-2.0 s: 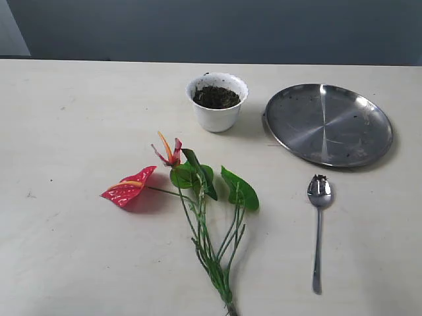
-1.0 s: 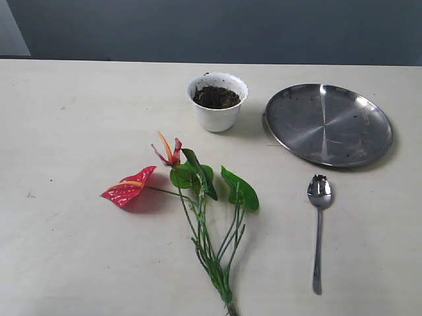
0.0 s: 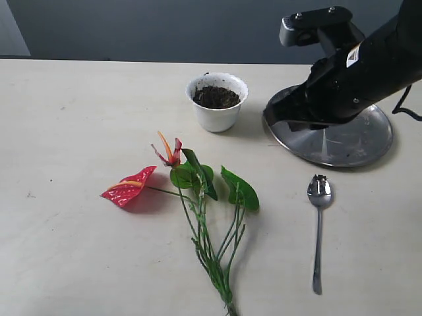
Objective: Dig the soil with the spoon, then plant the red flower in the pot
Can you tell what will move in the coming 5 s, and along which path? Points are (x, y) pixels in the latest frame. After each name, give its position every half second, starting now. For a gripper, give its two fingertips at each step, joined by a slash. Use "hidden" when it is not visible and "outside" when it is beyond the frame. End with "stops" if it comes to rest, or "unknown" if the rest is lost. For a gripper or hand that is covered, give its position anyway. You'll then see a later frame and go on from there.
metal spoon: (318, 229) (318, 229) (318, 229) (318, 229) (318, 229) (318, 230) (318, 232) (311, 182) hidden (264, 51) (255, 57)
black robot gripper: (291, 130)/(314, 129) (311, 178)/(332, 174) (310, 211)/(331, 207) (307, 222)/(328, 218) (306, 225)/(325, 221) (308, 228)/(323, 225) (311, 231)/(319, 229) (305, 183)/(311, 182) (261, 59)/(264, 59) (237, 63)/(242, 65) (229, 73)/(234, 77)

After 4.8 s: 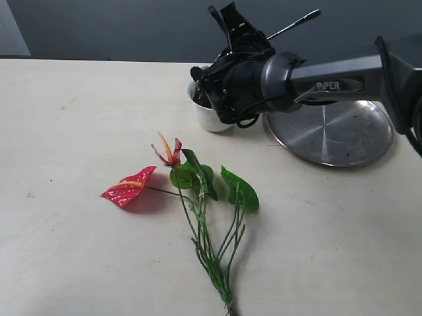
metal spoon: (258, 46) (252, 69) (246, 70) (249, 50) (254, 65) (258, 80) (304, 107) (317, 123) (332, 118) (322, 128) (322, 128)
black robot gripper: (231, 64)/(236, 67) (227, 84)/(232, 88) (223, 86)/(228, 89) (226, 68)/(231, 71) (228, 77)/(233, 81) (231, 87)/(235, 91) (272, 97)/(277, 98) (312, 124)/(318, 123) (328, 120)/(334, 119) (324, 126)/(334, 122) (307, 132)/(319, 130)

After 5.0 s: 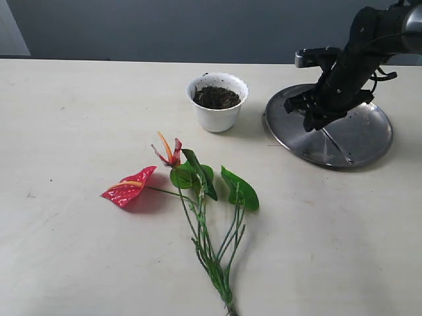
red flower with green stems and leaves: (193, 207) (193, 207) (193, 207) (193, 207) (193, 207) (193, 207) (176, 216) (180, 115) (204, 32) (217, 3) (221, 2)
black robot gripper: (307, 132)/(319, 130) (303, 125)/(320, 125) (284, 184)/(304, 188) (241, 242)/(264, 255) (205, 251)/(230, 271) (190, 244)/(216, 266) (202, 246)/(213, 256) (211, 161)/(220, 163) (212, 68)/(221, 69) (216, 31)/(223, 32) (222, 30)/(229, 31)

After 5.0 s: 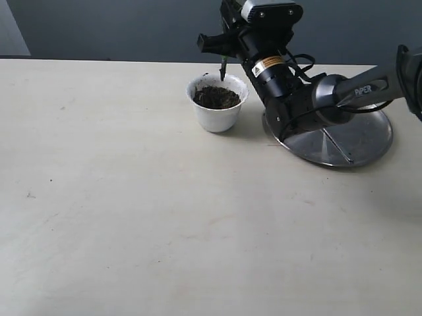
red flower with green stems and leaves: (221, 2) (217, 9) (215, 14) (214, 18) (215, 22) (216, 24) (217, 27) (210, 29) (203, 32) stops
black robot gripper: (222, 30)/(229, 31) (213, 46)/(221, 47) (210, 54)/(219, 56) (209, 60)/(218, 61) (210, 64)/(219, 65) (211, 66)/(220, 68) (212, 69)/(220, 71) (209, 69)/(217, 71) stops

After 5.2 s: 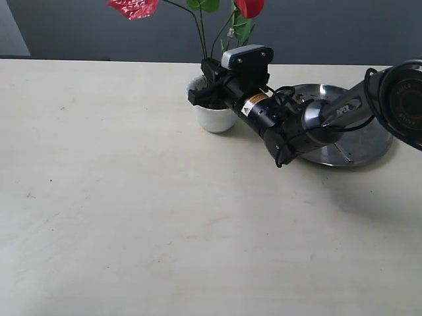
red flower with green stems and leaves: (205, 31) (205, 31) (216, 30) (219, 28) (231, 27) (233, 27) (234, 28) (252, 38) (245, 34) (246, 34) (249, 34)
black robot gripper: (206, 68)/(214, 70) (206, 68)/(214, 70) (206, 71)/(221, 72) (205, 71)/(225, 72) (198, 72)/(233, 74) (198, 74)/(233, 74) (199, 78)/(234, 77) (206, 87)/(241, 86) (203, 83)/(238, 80) stops

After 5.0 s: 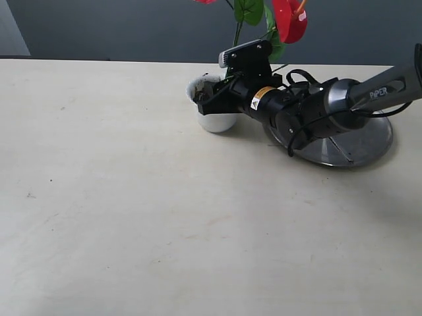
red flower with green stems and leaves: (249, 34) (233, 38) (229, 38) (230, 37) (237, 39) (227, 39) (221, 41) (220, 41) (210, 42) (213, 44) (216, 46)
black robot gripper: (204, 82)/(238, 78) (199, 86)/(233, 78) (198, 87)/(232, 79) (198, 86)/(233, 79) (201, 84)/(236, 81) (198, 79)/(234, 78) (198, 81)/(234, 81) (195, 81)/(230, 81) (192, 87)/(226, 82) (206, 98)/(237, 91) (220, 109)/(248, 101)

